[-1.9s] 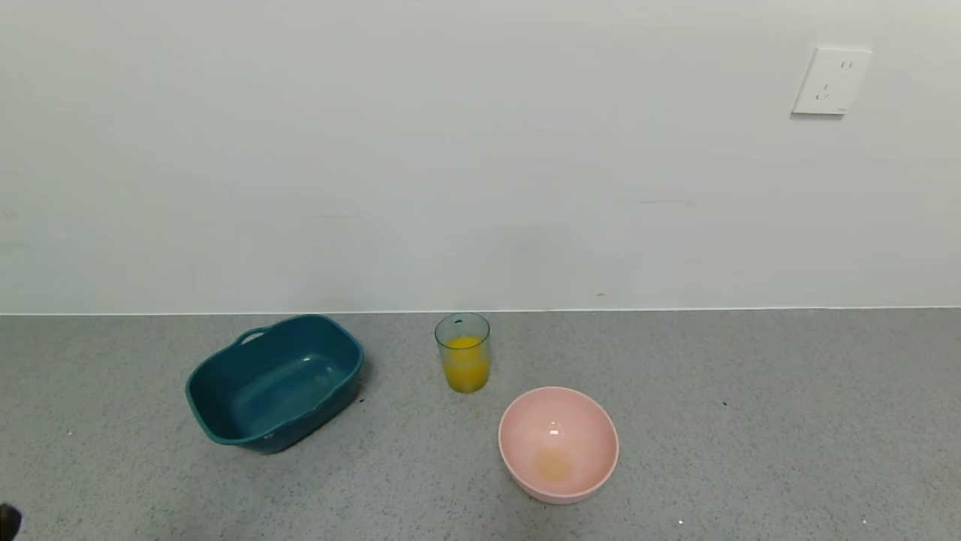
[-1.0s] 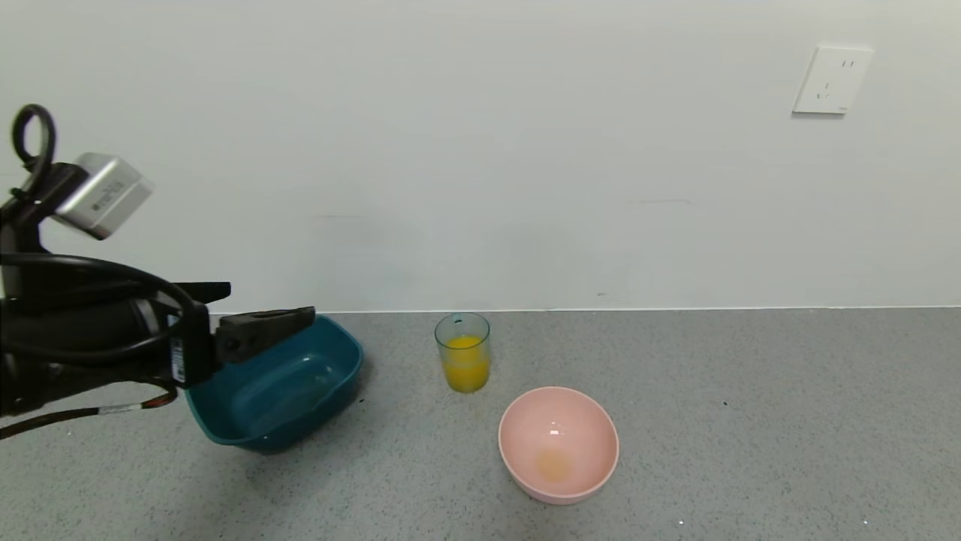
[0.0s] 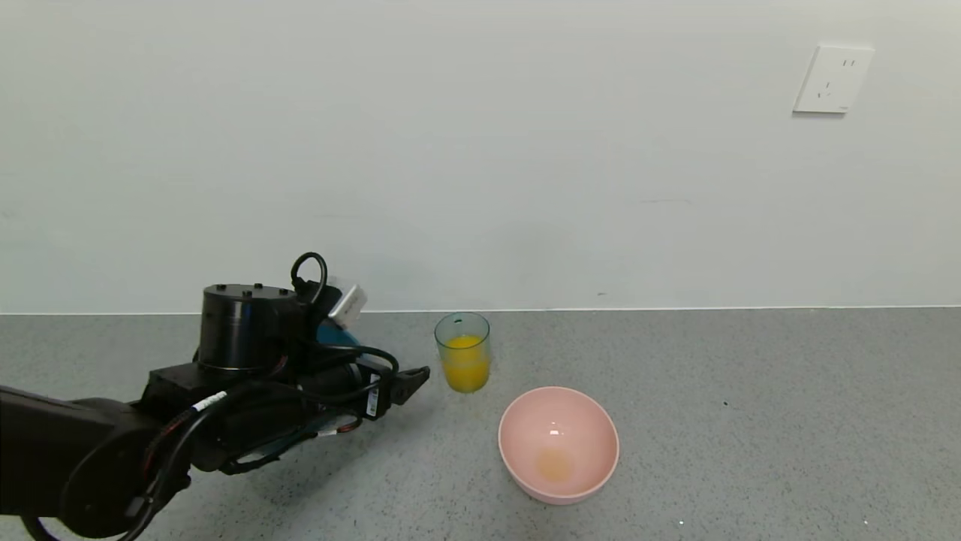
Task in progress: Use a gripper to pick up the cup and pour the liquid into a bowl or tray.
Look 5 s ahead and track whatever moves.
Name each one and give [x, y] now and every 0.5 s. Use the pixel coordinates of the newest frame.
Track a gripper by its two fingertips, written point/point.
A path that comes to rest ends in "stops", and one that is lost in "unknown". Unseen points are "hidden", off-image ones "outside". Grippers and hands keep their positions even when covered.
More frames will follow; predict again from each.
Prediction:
robot's left gripper: [354, 349]/[420, 367] [384, 371]/[444, 391] [408, 369]/[466, 384] [419, 365]/[474, 378] [429, 358]/[483, 368] [433, 355]/[486, 364] [433, 357]/[486, 365] [436, 352]/[489, 360] [440, 350]/[492, 358] stops

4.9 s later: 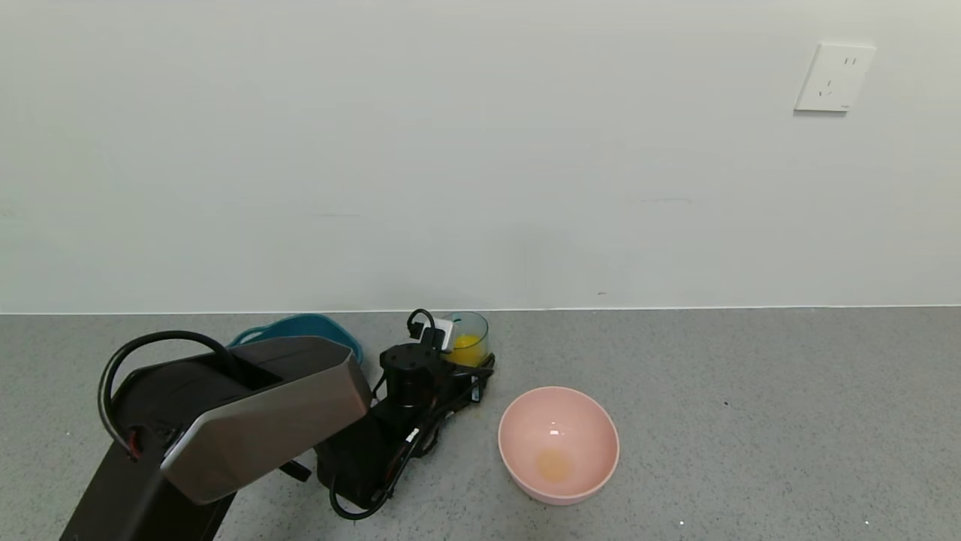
translucent blue cup: [466, 352] [463, 350] [455, 331] [444, 310] [385, 278] [299, 278] [229, 289] [206, 303] [207, 312] [209, 316] [212, 320]
robot's left gripper: [446, 349]/[486, 355] [446, 349]/[485, 355] [443, 341]/[483, 347] [424, 314]/[469, 320] [370, 280]/[423, 286] [277, 282]/[334, 283] [198, 295]/[260, 293] [175, 312]/[238, 313] [176, 320]/[238, 327] [176, 318]/[237, 333] [176, 323]/[234, 343]

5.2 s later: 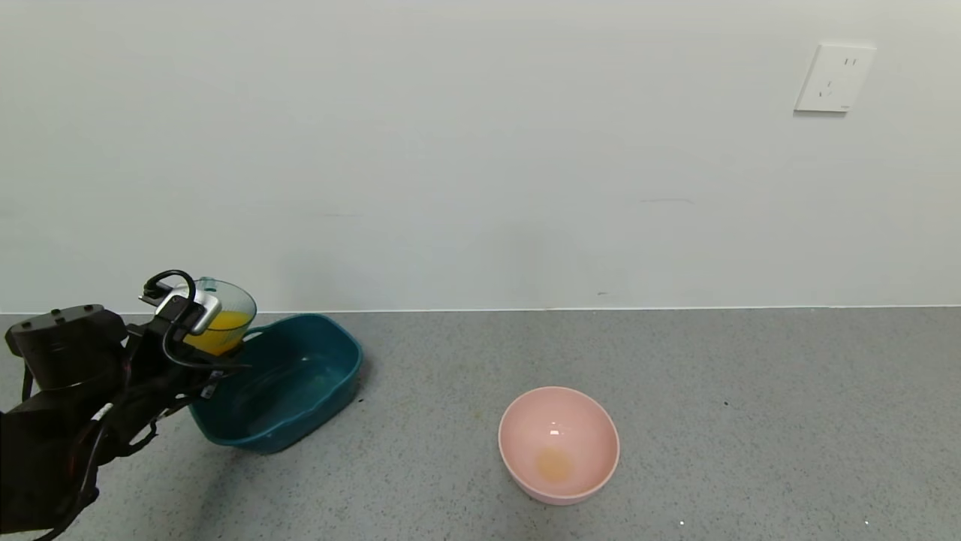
robot's left gripper: [176, 321]/[233, 343] [172, 315]/[227, 342] [169, 311]/[220, 344] [168, 310]/[214, 346] [168, 307]/[210, 346] [166, 308]/[203, 349] [172, 307]/[203, 350] [183, 310]/[207, 354] [181, 306]/[199, 352] [187, 299]/[199, 346] [182, 289]/[190, 337]

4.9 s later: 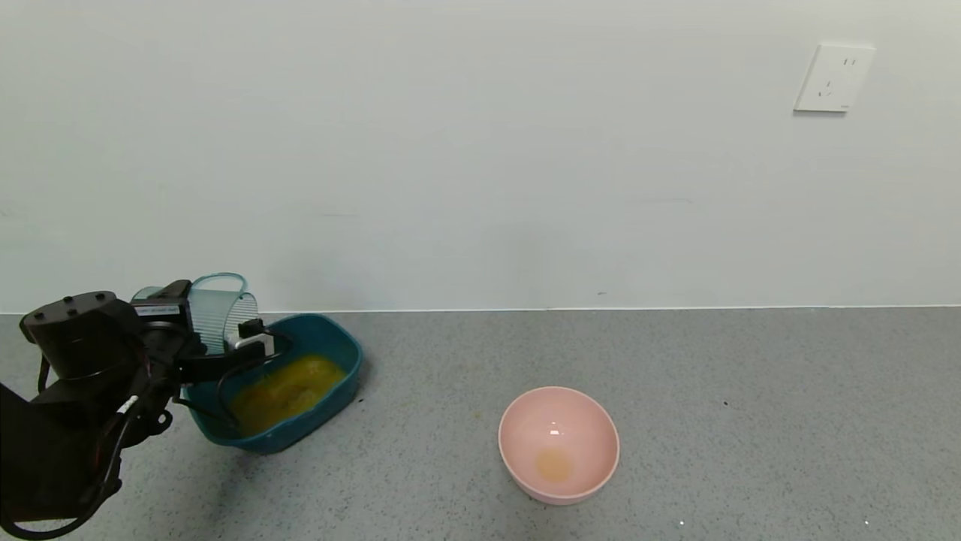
translucent blue cup: [198, 319] [200, 322] [200, 322] [200, 321] [197, 320] [196, 321] [205, 321] [220, 319] [229, 311] [235, 303] [261, 303]
robot's left gripper: [183, 288]/[191, 336] [184, 290]/[191, 338] [185, 290]/[191, 338] [184, 291]/[191, 338] [183, 290]/[190, 338] [173, 285]/[188, 332] [177, 312]/[209, 355] [187, 316]/[231, 354] [176, 300]/[232, 330] [186, 298]/[249, 318] [222, 310]/[282, 325]

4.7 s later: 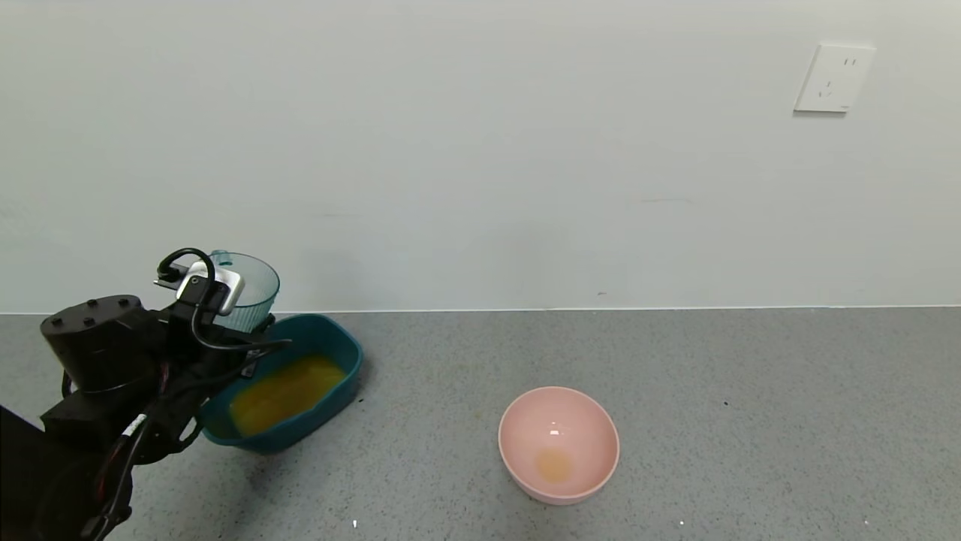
translucent blue cup: [237, 299] [282, 306] [326, 313] [371, 320] [409, 321] [442, 323] [448, 339] [454, 353] [456, 360] stops
robot's left gripper: [201, 302]/[264, 317] [238, 316]/[296, 330] [303, 320]/[357, 332] [356, 326]/[407, 335] [391, 325]/[438, 332] [421, 327]/[465, 334] [426, 341]/[468, 347] [432, 354]/[473, 360] [433, 361]/[474, 368] stops

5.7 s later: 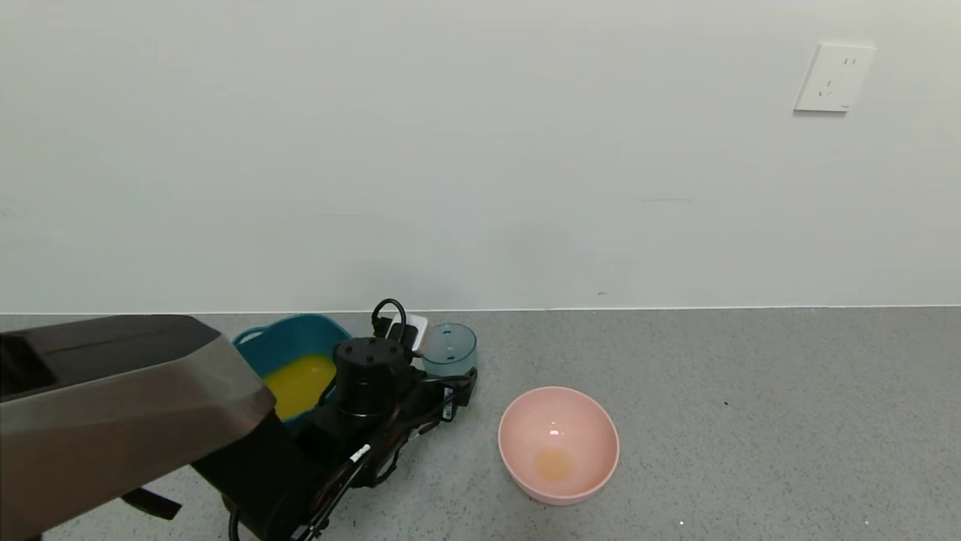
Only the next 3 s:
robot's left gripper: [407, 357]/[468, 369] [347, 329]/[424, 347] [187, 313]/[288, 340] outside/[55, 422] outside outside outside

